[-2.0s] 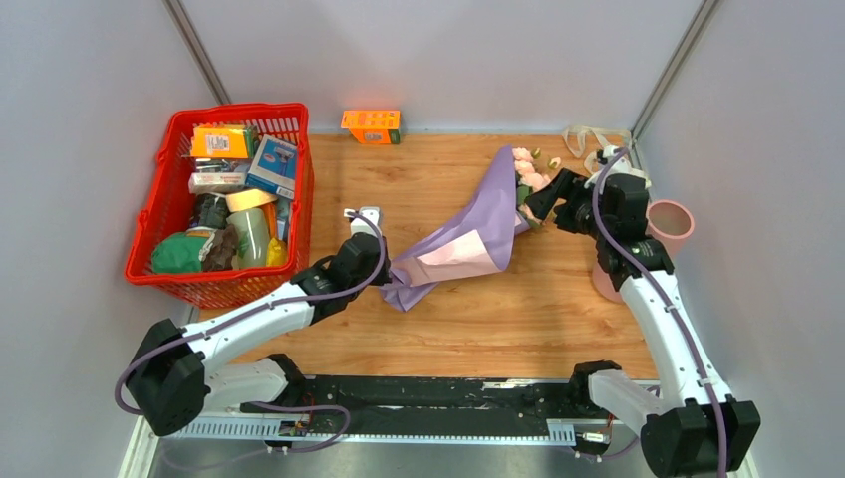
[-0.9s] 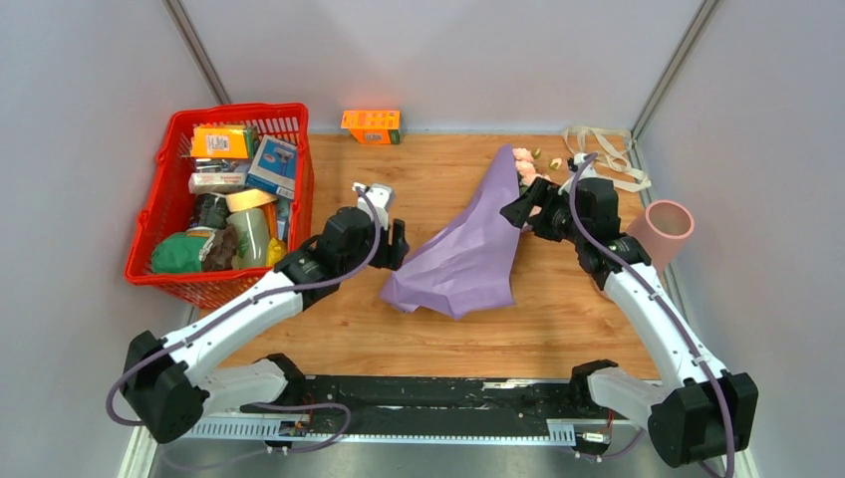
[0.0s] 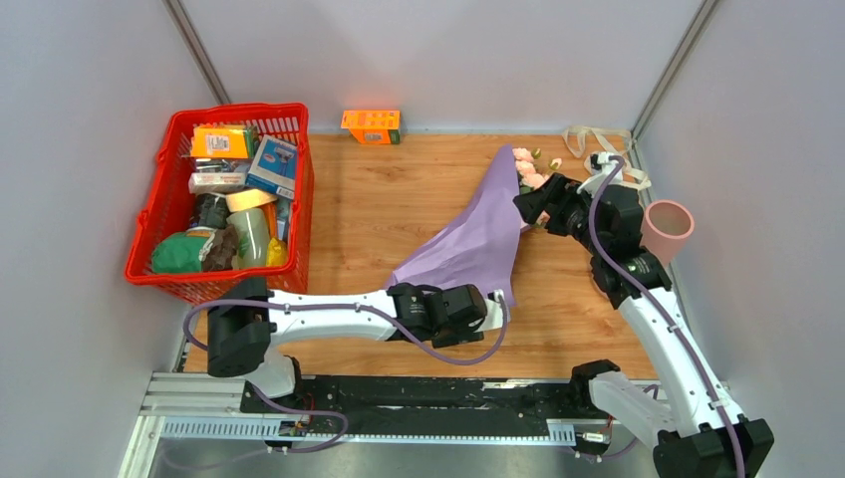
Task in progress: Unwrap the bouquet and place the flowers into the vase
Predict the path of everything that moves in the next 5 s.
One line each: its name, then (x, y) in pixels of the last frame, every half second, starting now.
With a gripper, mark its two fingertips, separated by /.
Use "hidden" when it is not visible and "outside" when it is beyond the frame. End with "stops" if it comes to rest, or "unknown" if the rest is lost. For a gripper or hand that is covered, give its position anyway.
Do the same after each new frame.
pink and purple wrapping paper: (465, 247) (464, 229) (446, 215) (429, 199) (427, 192) stops
robot's left gripper: (444, 304)/(449, 329) (431, 275)/(431, 275) (377, 232)/(377, 232) (367, 203)/(367, 203) (339, 168)/(355, 165) (358, 185)/(380, 186) (410, 200)/(430, 206) (429, 207)/(430, 208) (421, 185)/(435, 193) (424, 197)/(440, 212) (438, 222)/(438, 222)
robot's right gripper: (516, 198)/(544, 205) (517, 197)/(545, 205) (504, 208)/(528, 218) (473, 224)/(496, 233) (475, 219)/(497, 232) (487, 202)/(509, 216) (496, 178)/(518, 191) (492, 160)/(515, 170) (503, 138)/(528, 148) (505, 155)/(531, 165) (509, 159)/(534, 169)

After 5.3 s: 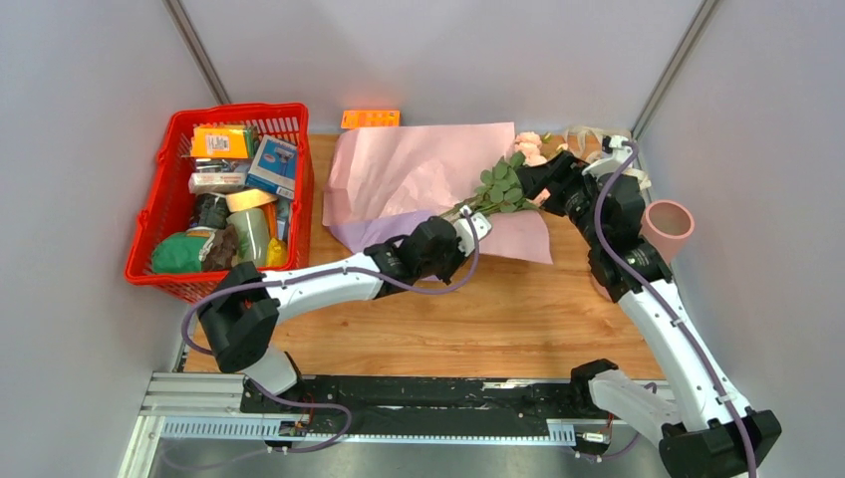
pink and purple wrapping paper: (430, 197) (434, 205) (438, 213) (442, 222) (442, 222) (442, 222) (442, 222) (442, 222) (442, 222) (440, 223) (437, 226)
robot's left gripper: (460, 258)/(460, 258) (469, 281)/(479, 292) (447, 272)/(461, 282) (405, 252)/(422, 259) (368, 232)/(388, 237) (342, 253)/(361, 261) (336, 253)/(355, 262) (325, 250)/(345, 257) stops
robot's right gripper: (520, 170)/(545, 180) (501, 211)/(522, 218) (486, 258)/(505, 266) (506, 270)/(525, 278) (512, 259)/(536, 267) (439, 223)/(461, 216) (417, 210)/(440, 204) (417, 219)/(437, 212) (425, 218)/(426, 218) (404, 239)/(404, 239) (362, 306)/(362, 306)

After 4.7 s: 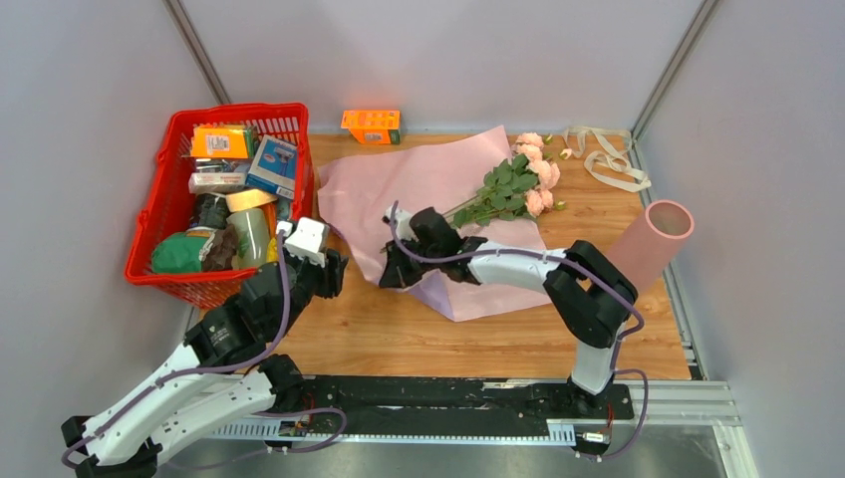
peach rose stem with peach bud: (491, 197) (491, 197) (491, 197) (491, 197) (491, 197) (491, 197) (491, 197) (492, 193) (492, 190) (502, 171) (534, 119)
robot's right gripper: (380, 283)/(380, 283) (355, 322)/(361, 320) (365, 284)/(375, 281) (396, 304)/(405, 302) (405, 279)/(415, 278) (453, 195)/(462, 200) (478, 192)/(484, 198) (478, 199)/(484, 206) (478, 197)/(479, 199) (477, 178)/(478, 178) (473, 146)/(474, 147)

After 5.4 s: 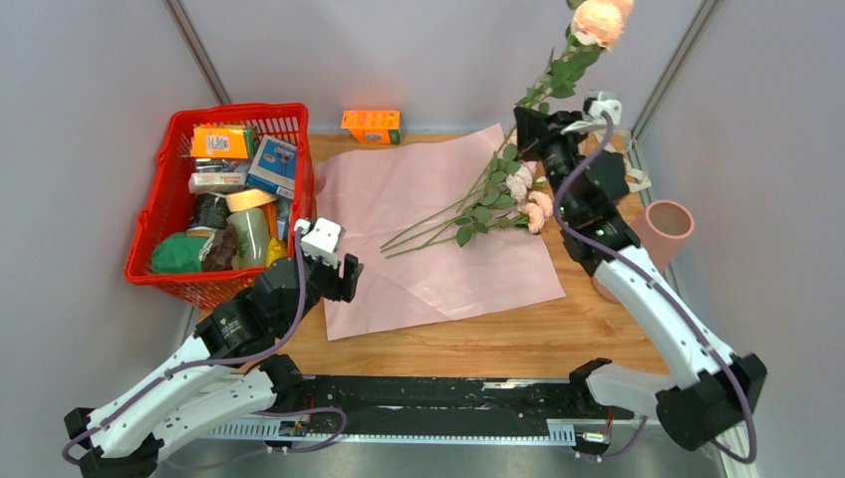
peach rose stem with peach bud: (556, 82) (669, 69) (737, 68) (746, 89) (716, 119) (703, 157) (703, 168) (703, 179) stops
robot's right gripper: (519, 108)/(520, 108) (651, 90)/(654, 90) (710, 92)/(712, 92) (711, 126)/(713, 127) (671, 172)/(679, 174) (659, 168)/(691, 179) (638, 163)/(675, 173) (552, 168)/(571, 173) (494, 226)/(502, 233) (481, 227)/(486, 233) (481, 224)/(485, 230)

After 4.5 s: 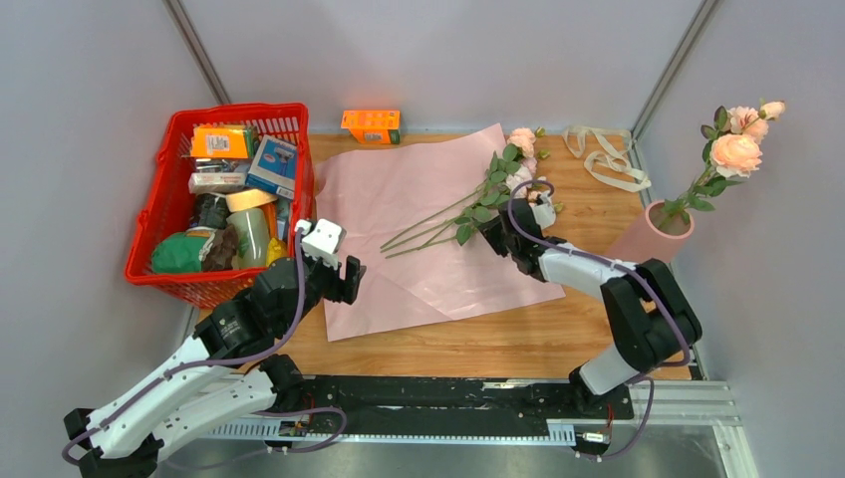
peach rose stem with green bud: (483, 227) (483, 227) (483, 227) (485, 221) (490, 210) (495, 198) (532, 143) (608, 87) (686, 87) (713, 113) (691, 169)
robot's right gripper: (481, 226)/(485, 233) (481, 224)/(485, 231) (480, 225)/(486, 234) (483, 226)/(488, 232) (489, 226)/(489, 226) (499, 197)/(499, 197) (522, 154)/(522, 154) (600, 118)/(600, 118) (687, 106)/(687, 106) (695, 143)/(695, 143) (679, 180)/(690, 185)

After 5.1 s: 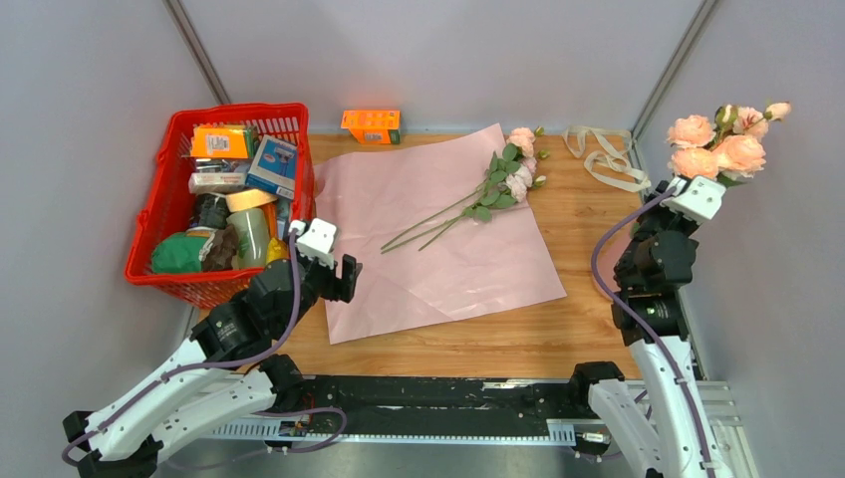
small peach rose stem: (488, 186) (488, 186) (488, 186) (488, 186) (488, 186) (488, 186) (488, 186) (501, 151) (486, 175) (466, 192) (459, 195)
pale pink rose stem: (474, 210) (474, 210) (474, 210) (474, 210) (474, 210) (474, 211) (474, 211) (475, 188) (468, 225) (460, 243) (458, 247)
robot's left gripper: (330, 250)/(361, 264) (331, 251)/(362, 264) (332, 251)/(362, 264) (330, 251)/(361, 264) (331, 251)/(361, 265) (331, 251)/(362, 265) (332, 251)/(362, 265) (332, 251)/(363, 265) (333, 251)/(363, 265) (371, 266)/(397, 283) (399, 298)/(403, 301)
robot's right gripper: (677, 183)/(693, 191) (673, 162)/(692, 171) (551, 170)/(561, 175) (494, 201)/(503, 207) (486, 181)/(493, 188) (482, 185)/(490, 192) (487, 190)/(488, 190) (496, 155)/(497, 156) (484, 182)/(485, 183) (464, 201)/(465, 202) (459, 205)/(460, 205)

